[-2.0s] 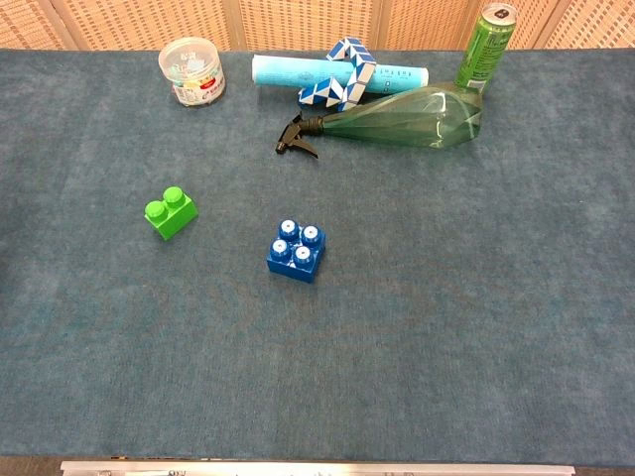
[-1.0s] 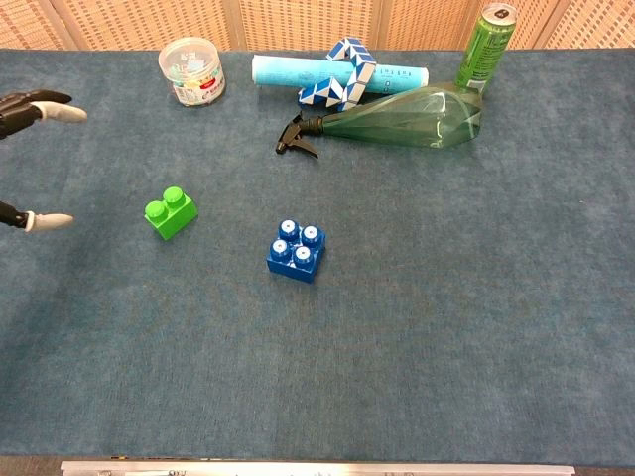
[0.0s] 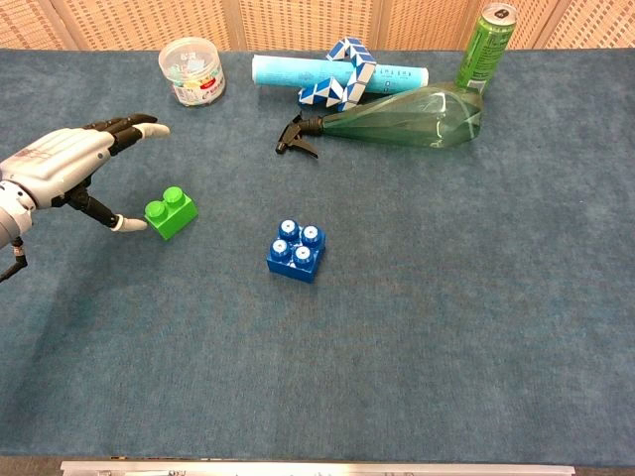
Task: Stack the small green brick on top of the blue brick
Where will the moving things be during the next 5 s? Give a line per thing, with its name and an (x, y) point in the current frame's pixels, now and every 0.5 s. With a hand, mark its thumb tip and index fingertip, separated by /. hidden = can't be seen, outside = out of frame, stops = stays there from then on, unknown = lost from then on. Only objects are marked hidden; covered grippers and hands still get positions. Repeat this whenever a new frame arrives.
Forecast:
small green brick: (172, 213) (172, 213) (171, 213) (167, 211) (158, 209) stops
white five-fingered robot hand: (145, 225)/(168, 131) (159, 224)/(183, 132) (163, 226)/(186, 138) (158, 223)/(176, 137) (136, 213)/(150, 127) (143, 217)/(153, 175) (146, 209)/(151, 184) (146, 207)/(153, 188) (145, 213)/(155, 188) (146, 218)/(155, 189) (150, 218)/(151, 190)

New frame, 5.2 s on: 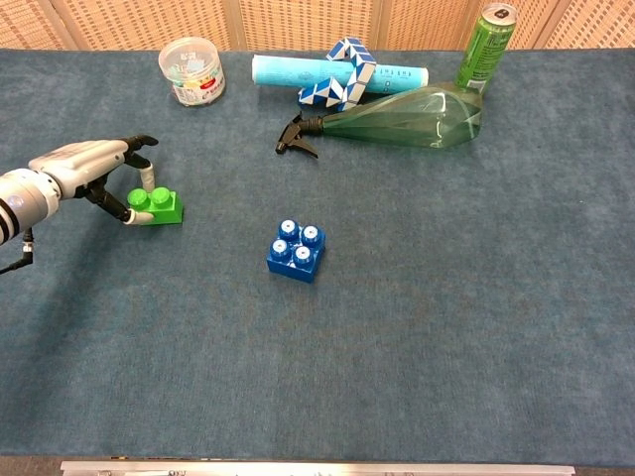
small green brick: (155, 207) (172, 197) (210, 202) (233, 210) (250, 217) (266, 214) (270, 216) (281, 217) (291, 221) (293, 223) (296, 226)
white five-fingered robot hand: (152, 217)/(149, 190) (167, 208)/(167, 178) (201, 214)/(208, 180) (223, 221)/(234, 189) (240, 227)/(252, 198) (255, 224)/(267, 196) (260, 226)/(271, 198) (271, 227)/(281, 198) (281, 231)/(291, 202) (283, 233)/(293, 205) (286, 236)/(296, 207)

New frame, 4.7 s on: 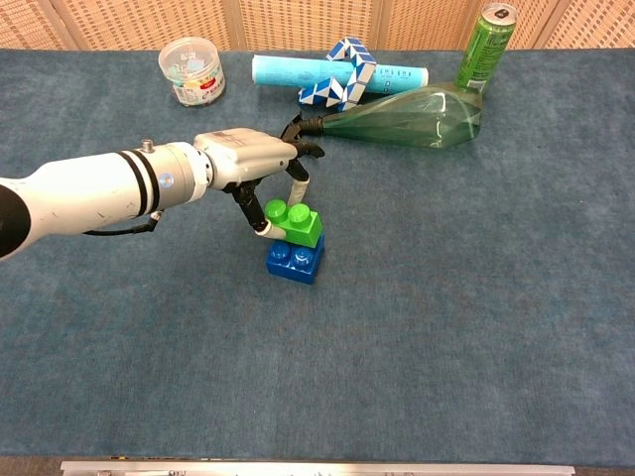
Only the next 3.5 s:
small green brick: (294, 224) (298, 227) (297, 230) (297, 235) stops
white five-fingered robot hand: (284, 234)/(294, 205) (288, 237)/(298, 209) (288, 240)/(297, 212) (288, 247)/(297, 218) (281, 243)/(296, 210) (249, 214)/(283, 160) (174, 190)/(208, 131) (68, 174)/(88, 119)

